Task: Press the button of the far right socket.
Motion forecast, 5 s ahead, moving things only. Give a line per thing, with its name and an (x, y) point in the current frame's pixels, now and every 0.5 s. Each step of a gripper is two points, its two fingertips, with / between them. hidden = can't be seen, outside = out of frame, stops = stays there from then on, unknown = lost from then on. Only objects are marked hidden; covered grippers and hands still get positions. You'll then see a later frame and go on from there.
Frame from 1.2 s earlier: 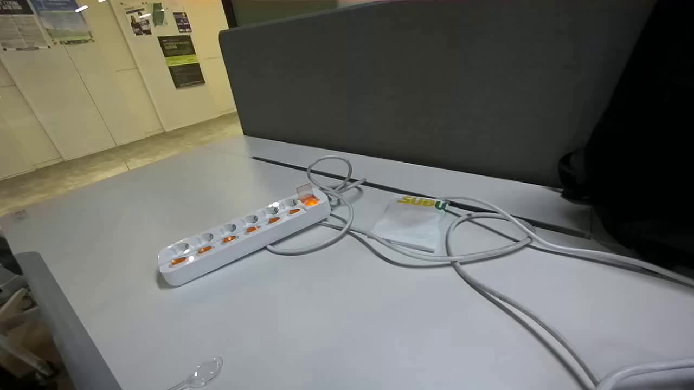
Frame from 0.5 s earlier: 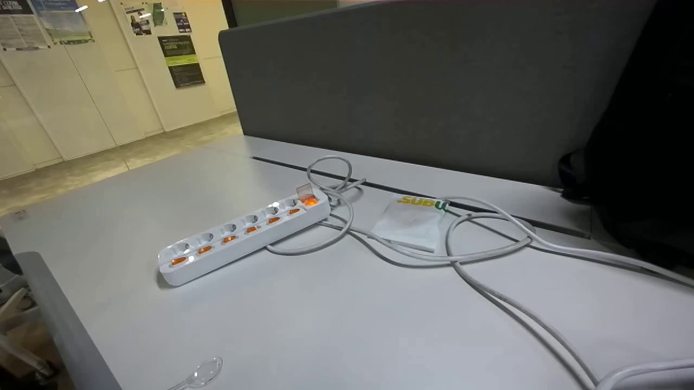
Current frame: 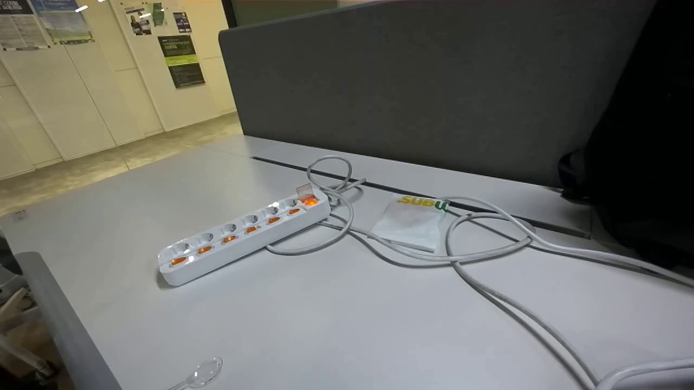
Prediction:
robot gripper: outside outside (257, 82)/(271, 78) (262, 143)/(270, 140) (254, 167)/(262, 165) (263, 167)/(271, 165) (273, 179)/(280, 177) (283, 190)/(290, 188) (286, 197)/(293, 195) (288, 202)/(294, 200) (291, 209)/(297, 207)

